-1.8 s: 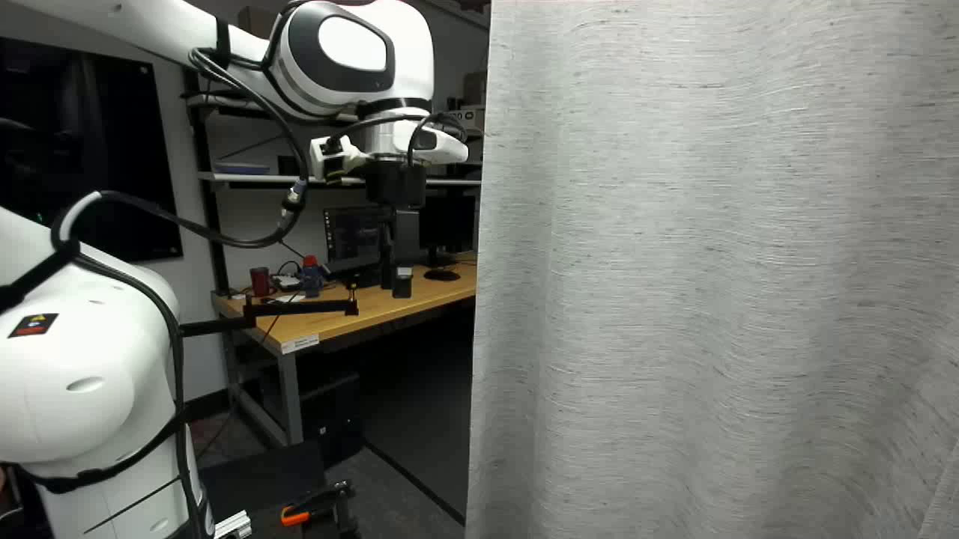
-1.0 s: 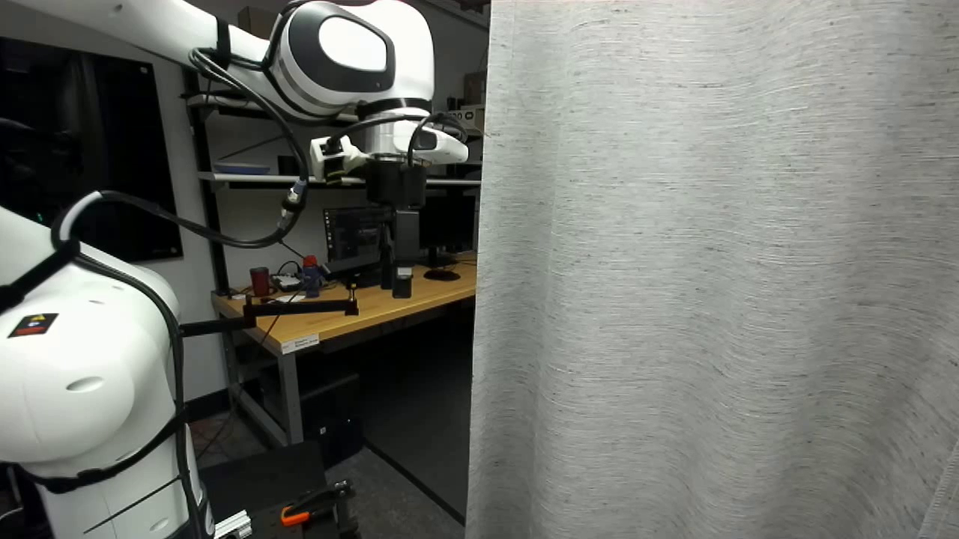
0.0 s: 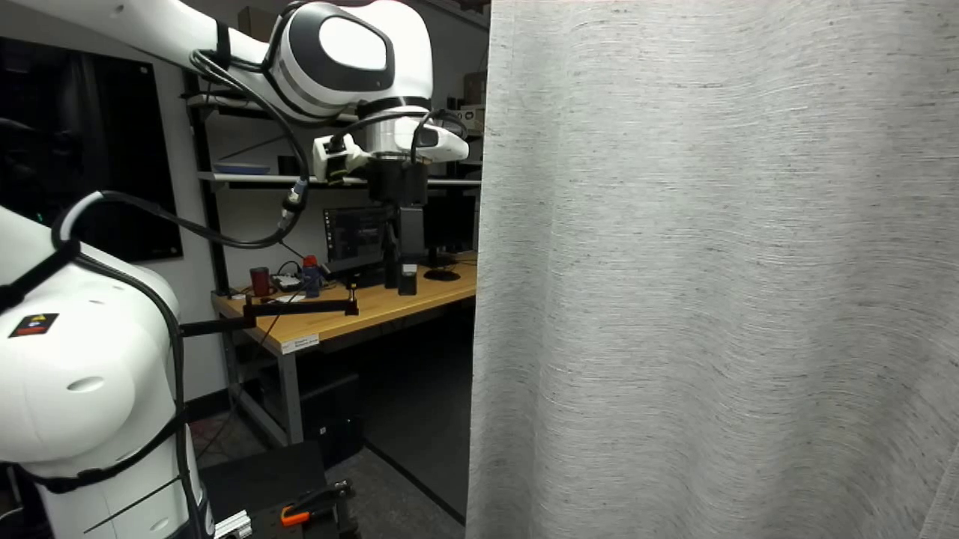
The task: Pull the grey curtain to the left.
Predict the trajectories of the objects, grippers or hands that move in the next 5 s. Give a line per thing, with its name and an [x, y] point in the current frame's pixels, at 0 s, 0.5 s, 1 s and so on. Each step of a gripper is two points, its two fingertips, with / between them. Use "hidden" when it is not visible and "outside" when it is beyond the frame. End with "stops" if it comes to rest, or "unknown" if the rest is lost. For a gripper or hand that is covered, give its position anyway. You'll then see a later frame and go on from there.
black robot gripper: [391, 286]/[408, 293] [411, 269]/[433, 269] [428, 243]/[455, 241] [447, 229]/[479, 232] [464, 244]/[496, 252] [487, 259]/[519, 270] [499, 265]/[533, 275] [504, 271]/[527, 281] [512, 277]/[518, 280] [494, 269]/[498, 271] [475, 260]/[479, 262]

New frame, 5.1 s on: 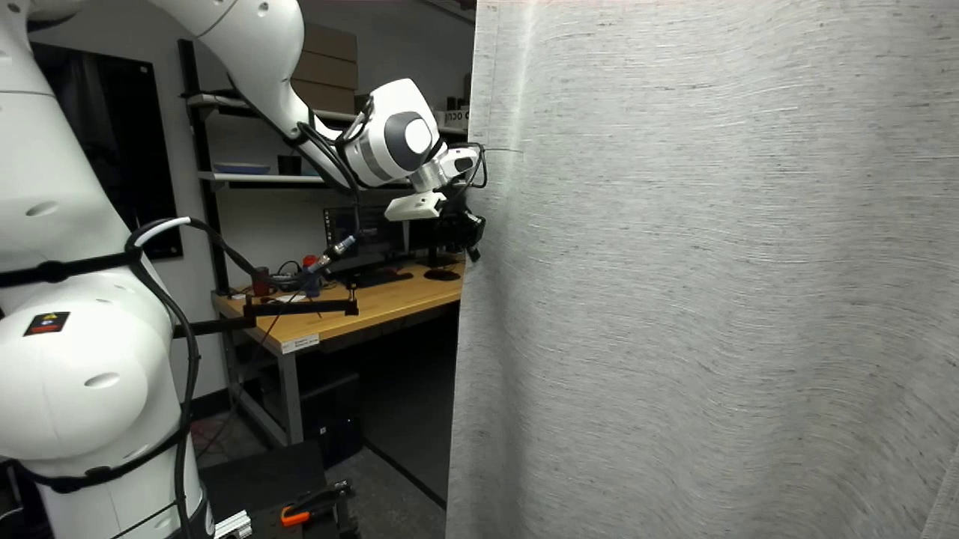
grey curtain: [707, 269] [711, 269] [700, 269] [686, 267] [674, 266] [659, 266] [651, 266] [643, 266] stops
black robot gripper: [472, 259]/[477, 260] [478, 255]/[482, 256] [450, 247]/[455, 248] [437, 237]/[441, 239] [435, 231]/[439, 232] [411, 233]/[415, 235] [402, 233]/[407, 233] stops

